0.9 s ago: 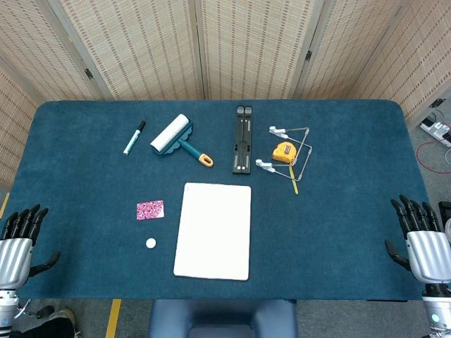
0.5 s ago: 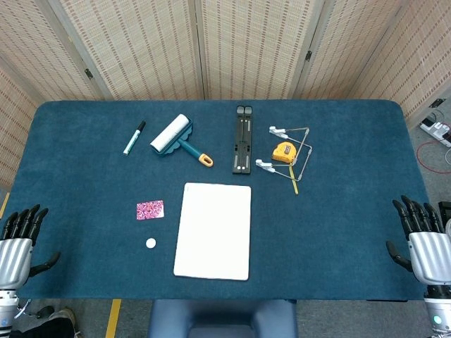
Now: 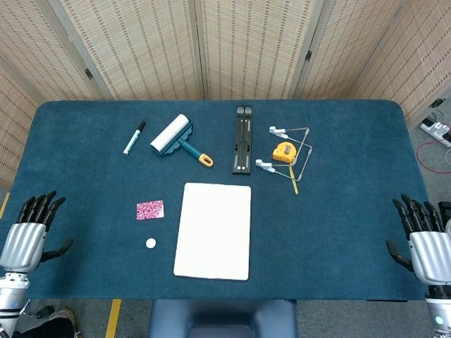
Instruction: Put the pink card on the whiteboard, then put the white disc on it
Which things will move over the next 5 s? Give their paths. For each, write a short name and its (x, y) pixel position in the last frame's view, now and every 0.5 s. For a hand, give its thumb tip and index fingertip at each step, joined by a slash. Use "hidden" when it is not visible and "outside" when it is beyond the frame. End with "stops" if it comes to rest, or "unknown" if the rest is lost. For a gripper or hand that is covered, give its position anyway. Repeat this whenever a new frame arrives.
pink patterned card: (150, 210) (150, 210) (150, 210) (150, 210) (150, 210) (150, 210) (150, 210) (154, 211) (174, 214) (202, 225) (206, 227)
left robot hand: (71, 242)/(64, 199) (108, 229)/(111, 192) (131, 222)/(136, 191) (146, 223)/(151, 194) (150, 223)/(154, 197) (150, 223)/(153, 199) (150, 222)/(151, 201) (154, 222)/(156, 201) (173, 225)/(178, 202) (198, 234)/(206, 211) (199, 237)/(213, 206)
right robot hand: (388, 242)/(394, 200) (392, 242)/(398, 200) (391, 240)/(398, 199) (394, 241)/(401, 200) (397, 242)/(404, 201) (399, 243)/(407, 201) (399, 243)/(407, 201) (400, 244)/(408, 202) (401, 246)/(409, 204) (408, 249)/(419, 208) (407, 247)/(417, 206)

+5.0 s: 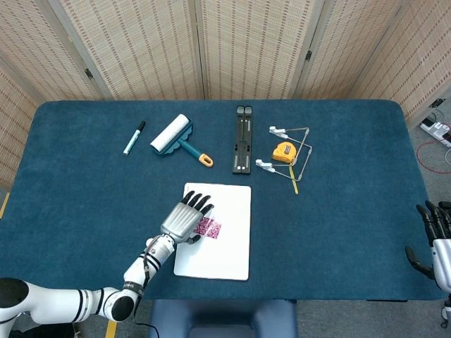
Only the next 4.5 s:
small white disc: (151, 243) hidden (151, 243) (151, 243) (151, 243) (151, 244) (176, 236) (200, 231) (210, 229) (211, 228)
left robot hand: (199, 237)/(213, 206) (169, 240)/(179, 216) (152, 248)/(158, 227) (150, 251)/(155, 232) (150, 250)/(154, 234) (151, 250)/(154, 235) (175, 242)/(180, 227) (200, 237)/(206, 222) (208, 234)/(216, 217) (195, 225)/(205, 196)
right robot hand: (407, 247)/(417, 206) (401, 246)/(411, 204) (398, 245)/(407, 202) (398, 245)/(407, 203) (400, 246)/(409, 204) (400, 246)/(409, 204) (401, 245)/(411, 203) (405, 245)/(415, 203) (409, 246)/(420, 204) (408, 245)/(420, 204)

